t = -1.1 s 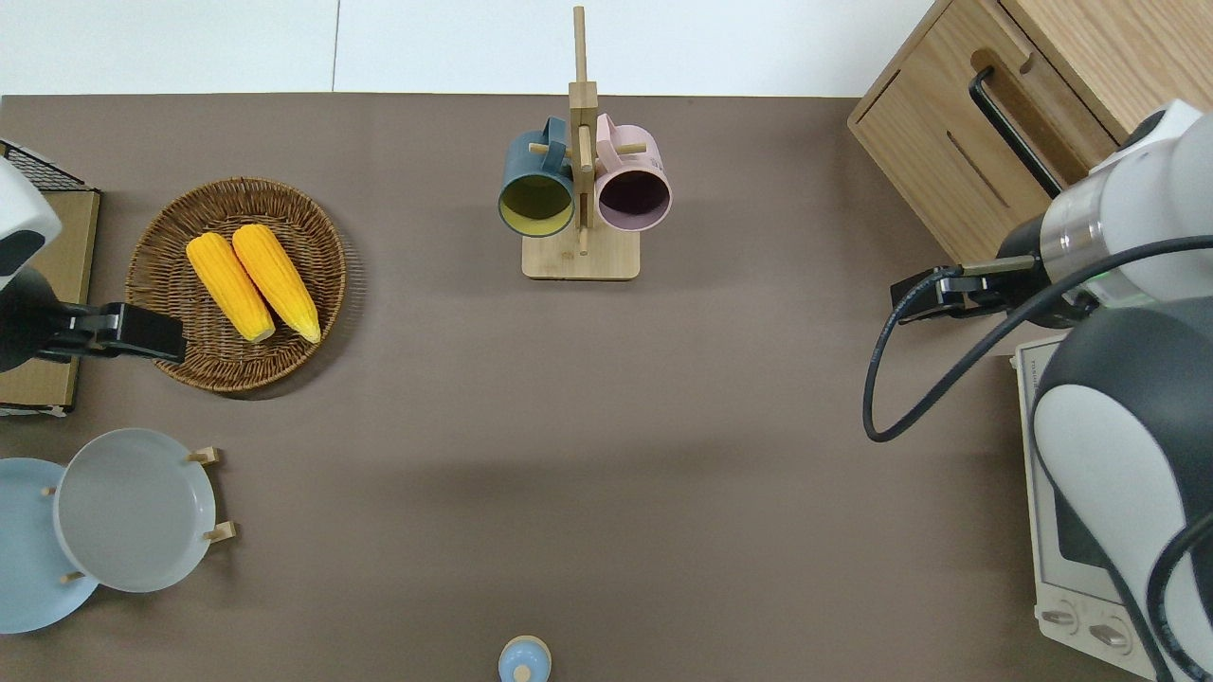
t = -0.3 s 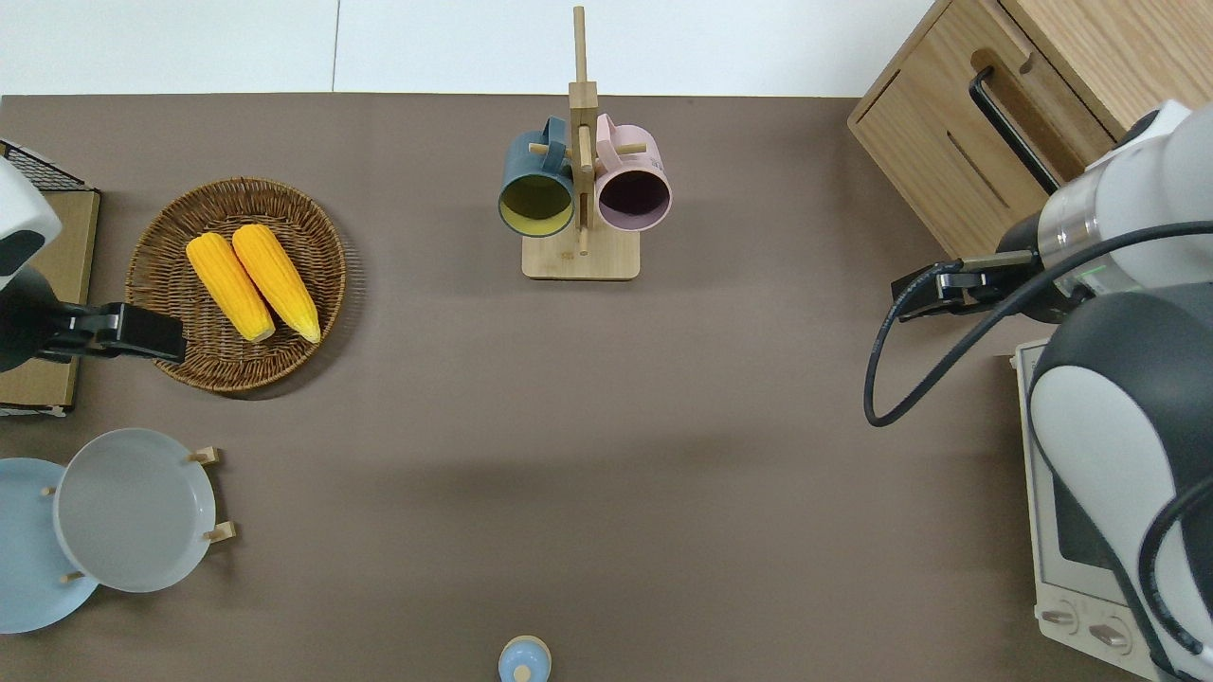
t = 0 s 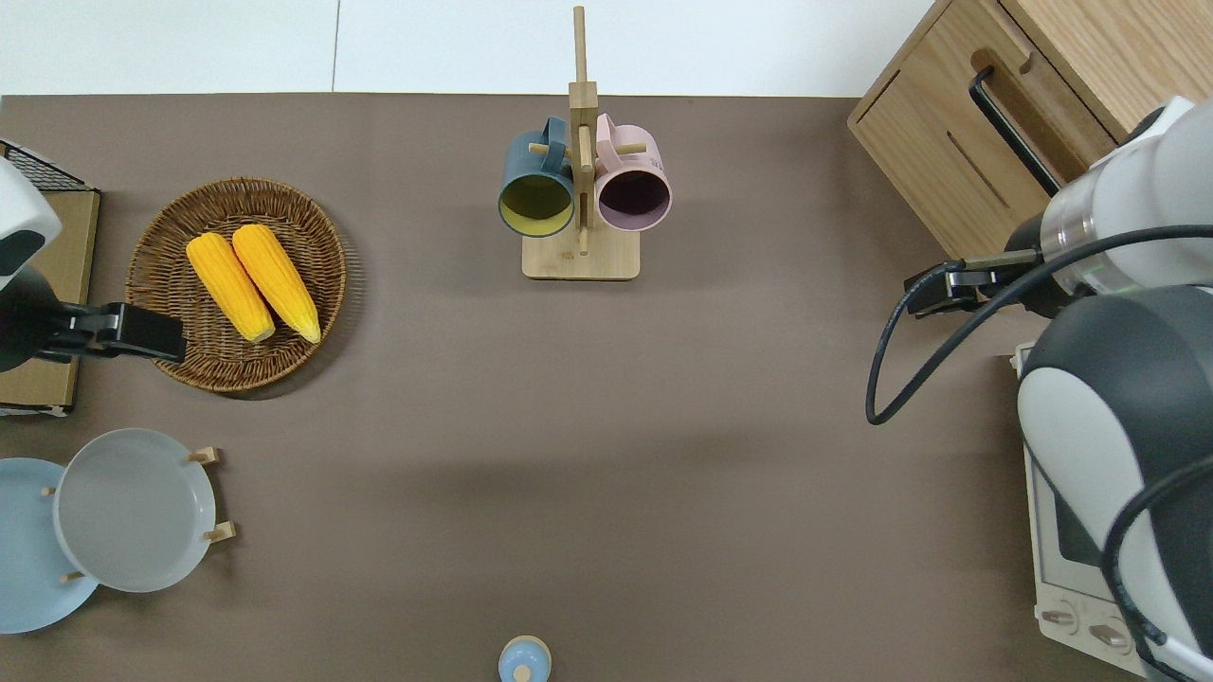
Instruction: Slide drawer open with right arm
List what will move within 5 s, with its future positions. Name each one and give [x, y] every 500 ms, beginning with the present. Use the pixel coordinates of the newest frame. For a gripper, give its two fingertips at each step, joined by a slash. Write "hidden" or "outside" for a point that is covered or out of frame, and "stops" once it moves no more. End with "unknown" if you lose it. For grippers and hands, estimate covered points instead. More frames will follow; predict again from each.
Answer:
right gripper: [906, 282]/[912, 311] [960, 260]/[967, 287] [1020, 188]/[1032, 214] [1030, 155]/[1041, 176] [1020, 142]/[1028, 156] [1030, 127]/[1037, 138] [1048, 116]/[1053, 127] [1046, 117]/[1051, 129] [1044, 118]/[1049, 130] [1036, 123]/[1042, 134] [1016, 134]/[1022, 144]

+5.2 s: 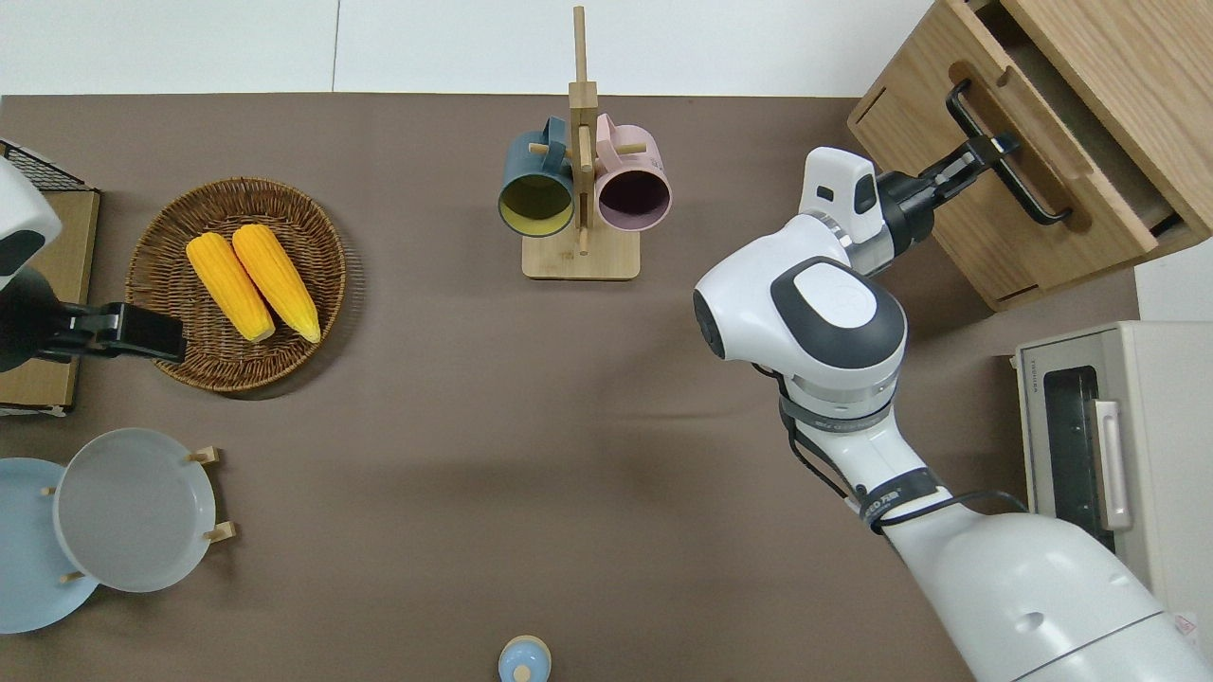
wooden drawer with black handle: [1109, 87] [1039, 135] [977, 176] [951, 196] stops
small green packet: hidden hidden [932, 238] [905, 262] [906, 267] [906, 267] [906, 267] [906, 267] [906, 267] hidden [906, 267]
right gripper: [1008, 138]/[1014, 148] [929, 189]/[935, 200] [859, 234]/[864, 246] [827, 255]/[832, 266] [816, 258]/[822, 269] [795, 263]/[800, 275] [774, 271]/[780, 283] [756, 287]/[762, 301] [775, 292]/[782, 316] [811, 283]/[818, 311] [827, 253]/[833, 283]

